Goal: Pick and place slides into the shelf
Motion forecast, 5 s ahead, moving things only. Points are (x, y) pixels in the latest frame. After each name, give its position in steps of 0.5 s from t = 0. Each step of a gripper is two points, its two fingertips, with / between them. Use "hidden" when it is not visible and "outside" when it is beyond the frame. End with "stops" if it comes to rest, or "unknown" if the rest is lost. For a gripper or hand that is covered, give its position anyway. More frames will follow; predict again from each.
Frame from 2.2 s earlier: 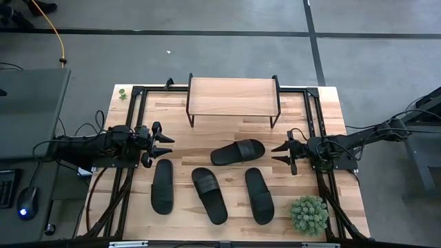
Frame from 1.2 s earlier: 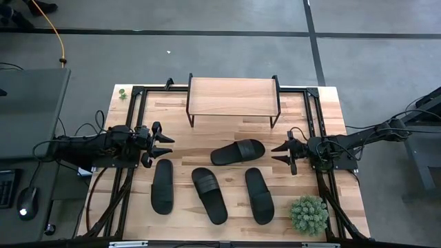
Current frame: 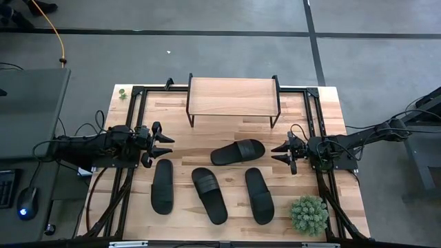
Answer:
robot's left gripper: (174, 143)/(172, 150) (174, 143)/(172, 150) (174, 143)/(172, 150) (174, 143)/(172, 150) (174, 141)/(172, 143) (171, 133)/(168, 134) (160, 120)/(155, 122) (169, 106)/(166, 111) (179, 102)/(176, 108) (179, 98)/(177, 104) (179, 99)/(177, 103)
robot's right gripper: (270, 157)/(270, 151) (270, 156)/(270, 151) (270, 154)/(270, 149) (275, 144)/(273, 139) (278, 129)/(277, 127) (281, 124)/(280, 122) (287, 114)/(287, 110) (298, 103)/(299, 94) (285, 114)/(286, 102) (277, 140)/(277, 126) (273, 155)/(273, 143)

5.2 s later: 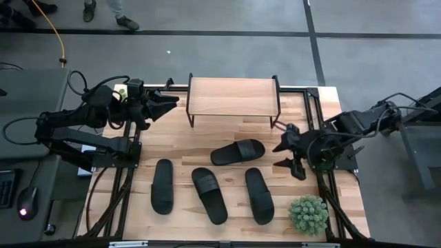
robot's left gripper: (179, 99)/(177, 103) (184, 102)/(182, 107) (187, 105)/(185, 110) (187, 105)/(185, 110) (187, 105)/(185, 109) (187, 105)/(184, 109) (187, 109)/(184, 113) (187, 110)/(183, 114) stops
robot's right gripper: (273, 165)/(272, 153) (269, 174)/(269, 163) (259, 178)/(257, 167) (244, 188)/(242, 177) (236, 191)/(233, 179) (225, 193)/(223, 181) (211, 197)/(208, 186) (208, 193)/(206, 181) (208, 193)/(206, 182) (206, 189)/(206, 180) (206, 185)/(206, 183)

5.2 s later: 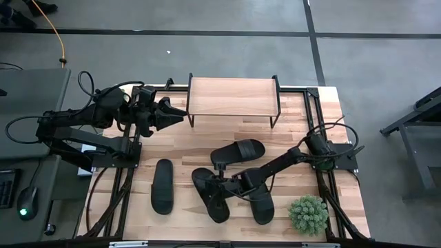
black slide sandal: (211, 195) (207, 186) (201, 171) (204, 147) (217, 123) (227, 109) (239, 95) (251, 95) (263, 98) (266, 106) (266, 114)
robot's left gripper: (187, 114)/(184, 118) (187, 113)/(184, 117) (181, 108)/(177, 113) (166, 101)/(163, 107) (164, 104)/(162, 110) (164, 102)/(161, 107) (163, 99)/(162, 104) stops
robot's right gripper: (206, 184)/(206, 184) (202, 172)/(202, 172) (195, 155)/(195, 155) (194, 128)/(194, 128) (218, 104)/(218, 104) (228, 91)/(228, 91) (240, 76)/(240, 75) (251, 75)/(251, 75) (260, 80)/(260, 80) (266, 92)/(266, 92) (269, 98)/(269, 98)

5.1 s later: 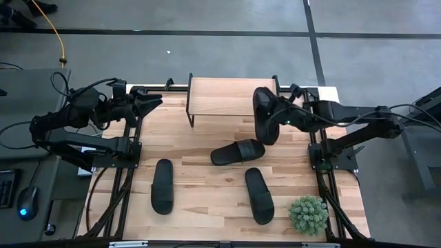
black slide sandal: (266, 116) (263, 116) (264, 105) (264, 100) (263, 100) (266, 95) (265, 96) (266, 97) stops
robot's right gripper: (269, 100)/(269, 100) (265, 100)/(265, 100) (264, 88)/(264, 88) (265, 81)/(265, 81) (265, 85)/(265, 85) (268, 79)/(268, 79) (265, 82)/(265, 82) (266, 83)/(266, 83) (267, 86)/(268, 83) (267, 88)/(269, 83) (267, 94)/(270, 88)

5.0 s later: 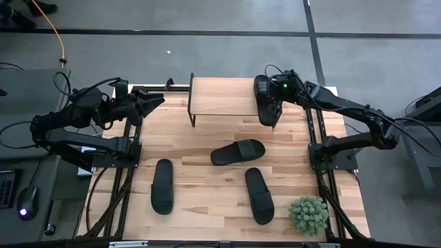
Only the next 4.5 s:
robot's left gripper: (164, 95)/(164, 99) (164, 96)/(165, 99) (166, 100)/(165, 104) (178, 112)/(178, 116) (190, 127)/(189, 132) (190, 127)/(189, 132) (191, 127)/(191, 132) (205, 138)/(205, 143) (205, 145)/(204, 149) (205, 145)/(204, 149)
robot's right gripper: (267, 94)/(270, 88) (268, 99)/(271, 94) (263, 108)/(266, 103) (256, 121)/(259, 118) (259, 134)/(263, 133) (252, 148)/(254, 148) (258, 150)/(262, 149) stops

